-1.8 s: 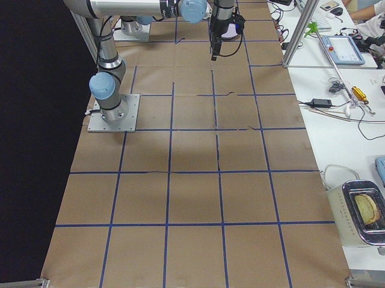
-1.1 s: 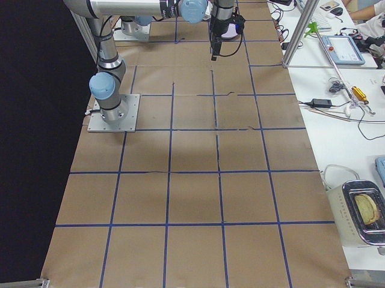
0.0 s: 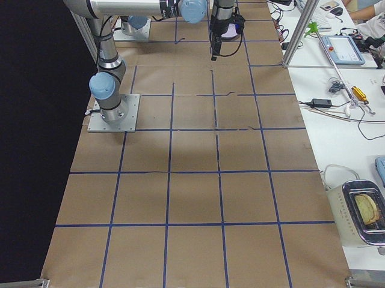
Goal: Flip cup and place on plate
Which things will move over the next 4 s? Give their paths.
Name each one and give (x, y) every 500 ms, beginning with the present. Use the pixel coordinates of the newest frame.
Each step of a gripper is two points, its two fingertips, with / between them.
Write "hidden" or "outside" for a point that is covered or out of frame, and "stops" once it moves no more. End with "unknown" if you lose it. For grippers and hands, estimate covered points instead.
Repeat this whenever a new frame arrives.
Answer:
right gripper: outside outside (228, 17)/(228, 14) (229, 23)/(229, 19) (230, 28)/(230, 24) (230, 25)/(230, 21) (229, 21)/(229, 16) (229, 18)/(229, 12) outside

